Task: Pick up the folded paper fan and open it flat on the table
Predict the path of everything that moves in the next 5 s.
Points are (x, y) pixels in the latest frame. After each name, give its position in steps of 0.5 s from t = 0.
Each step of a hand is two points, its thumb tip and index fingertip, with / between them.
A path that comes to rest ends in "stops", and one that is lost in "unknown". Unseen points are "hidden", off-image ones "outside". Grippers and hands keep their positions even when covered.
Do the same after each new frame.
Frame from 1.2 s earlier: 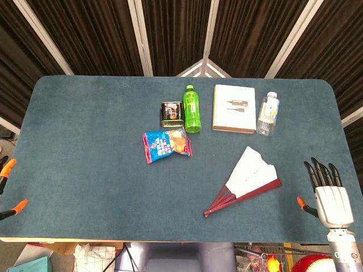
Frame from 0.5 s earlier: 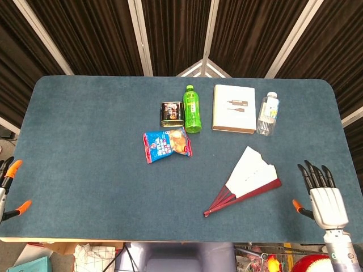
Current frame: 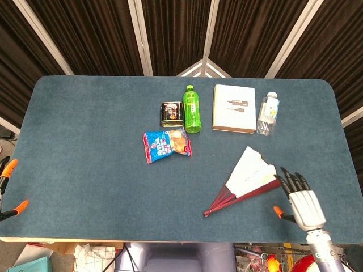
white paper folding fan with red ribs: (247, 180) (247, 180) (247, 180) (247, 180) (247, 180) (247, 180) (247, 179) (247, 178) (248, 174) (248, 163) (232, 143)
left robot hand: (28, 201)/(17, 160) (28, 201)/(16, 160) (29, 201)/(18, 160) (29, 201)/(18, 160) (29, 201)/(19, 160) (30, 201)/(20, 160) (30, 201)/(20, 161) (31, 202)/(21, 161) (31, 201)/(21, 161) (32, 201)/(23, 160) (38, 198)/(31, 158)
right robot hand: (274, 207)/(275, 175) (262, 206)/(260, 183) (257, 204)/(255, 187) (253, 200)/(252, 188) (250, 198)/(250, 190) (249, 196)/(250, 190) (249, 195)/(250, 190) (249, 193)/(250, 188) (249, 187)/(250, 182) (246, 169)/(247, 165) (229, 148)/(230, 143)

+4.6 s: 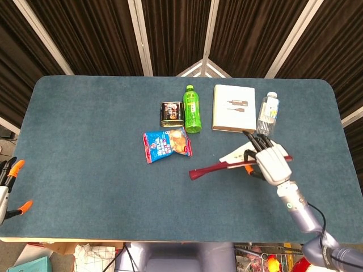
white paper folding fan with red ribs: (248, 160) (228, 139) (185, 143) (150, 154) (139, 159) (139, 160) (144, 153) (148, 139) (148, 135) (154, 143) (169, 146)
left robot hand: (32, 201)/(24, 160) (40, 197)/(32, 157) (55, 188)/(45, 149) (79, 187)/(72, 147) (102, 184)/(99, 152) (115, 179)/(113, 161) (108, 174)/(105, 166) (88, 165)/(83, 158) (74, 161)/(69, 156) (79, 163)/(75, 147) (80, 165)/(76, 131)
right robot hand: (246, 165)/(246, 161) (225, 143)/(226, 139) (185, 146)/(185, 142) (155, 154)/(155, 148) (145, 157)/(145, 152) (145, 158)/(145, 153) (158, 152)/(157, 147) (188, 141)/(187, 135) (213, 140)/(214, 134) (221, 150)/(218, 137) (239, 156)/(230, 128)

